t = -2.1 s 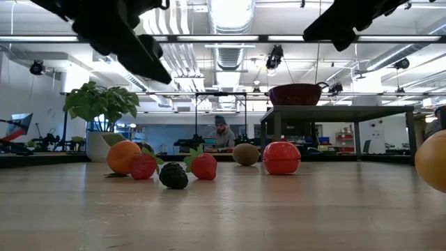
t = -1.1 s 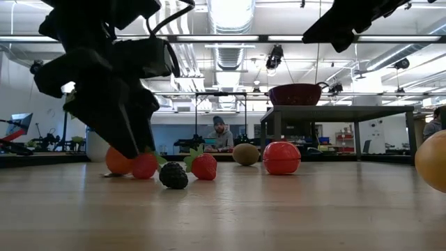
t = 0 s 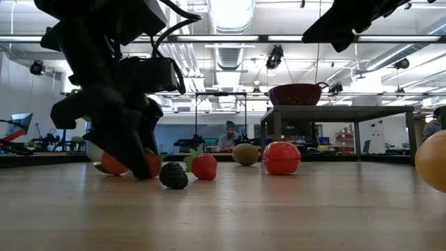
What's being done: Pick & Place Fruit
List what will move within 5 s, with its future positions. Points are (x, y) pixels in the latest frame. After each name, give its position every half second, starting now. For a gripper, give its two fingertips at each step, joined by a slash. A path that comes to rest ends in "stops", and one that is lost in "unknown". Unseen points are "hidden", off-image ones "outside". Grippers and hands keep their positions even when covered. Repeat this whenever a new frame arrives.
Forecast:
red strawberry: (149, 165) (153, 157) (207, 73) (246, 15) (279, 10) (296, 5) (296, 4) (303, 19) (302, 31) (298, 55) (293, 83)
robot's left gripper: (156, 169)/(147, 176) (160, 161)/(153, 165) (210, 79)/(213, 76) (249, 20)/(255, 12) (280, 14)/(288, 7) (297, 6)/outside (296, 7)/outside (270, 31)/(283, 26) (238, 43)/(248, 36) stops
robot's right gripper: (304, 38)/(303, 40) (304, 39)/(303, 42) (296, 24)/(294, 30) outside outside outside outside (291, 3)/(291, 3) (293, 25)/(293, 25) (290, 59)/(290, 59) (286, 81)/(286, 81)

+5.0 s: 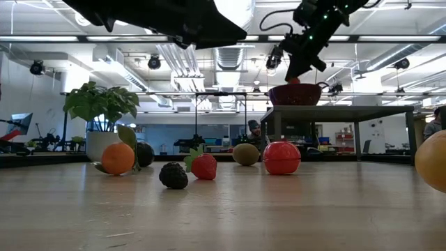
blackberry: (174, 176) (174, 176) (174, 176) (174, 176) (174, 176) (174, 176) (174, 176) (174, 176) (174, 176) (174, 176) (189, 146)
robot's left gripper: (235, 42)/(245, 36) (235, 43)/(245, 36) (235, 43)/(245, 36) (235, 43)/(245, 36) (235, 43)/(244, 37) (229, 73)/(229, 69) (198, 85)/(171, 72) (179, 119)/(143, 106) (183, 170)/(144, 177) (184, 183)/(154, 193) (182, 184)/(169, 190)
robot's right gripper: (286, 81)/(286, 81) (292, 92)/(292, 92) (293, 95)/(293, 95) (292, 95)/(294, 95) (290, 62)/(294, 64) (301, 38)/(301, 42) (303, 53)/(303, 58) (297, 63)/(297, 67) stops

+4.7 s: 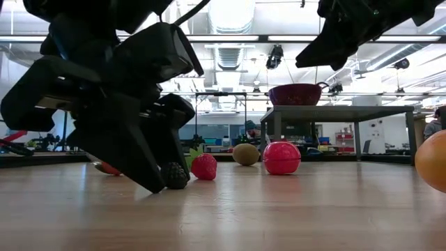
blackberry: (174, 176) (200, 126) (226, 77) (247, 38) hidden hidden hidden hidden hidden hidden (404, 163)
robot's left gripper: (183, 184)/(160, 192) (183, 183)/(173, 188) (215, 121)/(210, 129) (257, 24)/(257, 34) outside outside outside outside outside outside outside/(289, 10)
robot's right gripper: (296, 61)/(296, 65) (296, 62)/(296, 65) (296, 60)/(295, 64) (296, 30)/(292, 40) outside outside outside outside outside outside outside

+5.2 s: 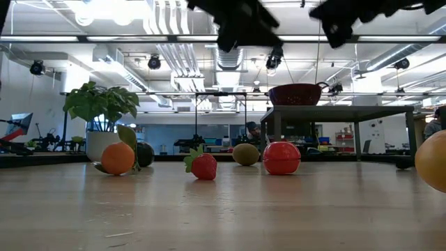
robot's left gripper: (275, 26)/(280, 43) (258, 83)/(265, 89) (255, 92)/(262, 97) (255, 92)/(261, 99) (254, 93)/(259, 100) (253, 94)/(258, 101) stops
robot's right gripper: (310, 16)/(309, 17) (360, 101)/(360, 101) (392, 135)/(392, 135) (435, 132)/(436, 132) (424, 145)/(430, 137) (429, 161)/(439, 149) (433, 171)/(442, 159) (434, 172)/(440, 164) (432, 169)/(437, 164) (424, 159)/(428, 156) (361, 107)/(364, 110)

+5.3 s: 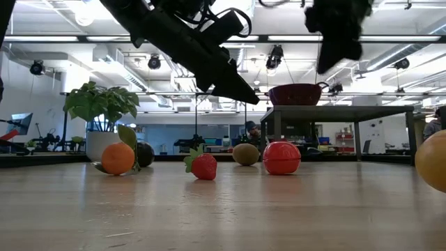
blackberry: (324, 66) (291, 51) hidden hidden hidden hidden hidden hidden hidden hidden hidden
robot's left gripper: (252, 94)/(256, 101) (252, 94)/(256, 101) (251, 95)/(255, 102) (251, 94)/(256, 101) (251, 94)/(256, 102) (249, 97)/(253, 105) (244, 104)/(246, 113) (229, 97)/(218, 97) (204, 123)/(185, 119) (208, 146)/(187, 147) (212, 172)/(191, 180)
robot's right gripper: (318, 67)/(321, 72) (282, 58)/(285, 61) (288, 89)/(292, 90) (290, 92)/(296, 93) (291, 82)/(299, 83) (302, 55)/(308, 59) (315, 28)/(318, 33) (341, 42)/(342, 44) (352, 50)/(352, 50) (353, 35)/(353, 37) (355, 42)/(355, 45)

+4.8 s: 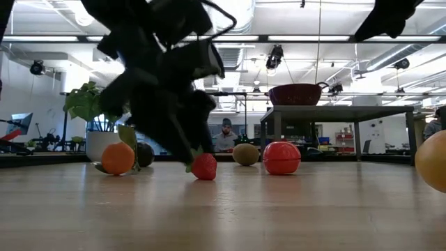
red strawberry: (203, 165) (203, 165) (203, 165) (203, 165) (221, 137) (267, 67) (287, 27) (295, 1) (288, 11) (285, 45) (282, 75)
robot's left gripper: (211, 157)/(189, 162) (216, 170)/(197, 179) (212, 171)/(200, 178) (211, 172)/(200, 177) (227, 152)/(219, 155) (272, 73)/(270, 75) (291, 23)/(293, 22) (293, 6)/(297, 5) (287, 15)/(292, 15) (283, 45)/(289, 46) (281, 73)/(286, 76)
robot's right gripper: (355, 38)/(355, 41) (355, 42)/(355, 46) (355, 43)/(355, 45) (355, 43)/(355, 45) (352, 44)/(352, 48) (335, 58)/(334, 62) (330, 79)/(329, 80) (330, 80)/(329, 82) (329, 78)/(328, 79) (325, 64)/(323, 67) (325, 68)/(324, 69)

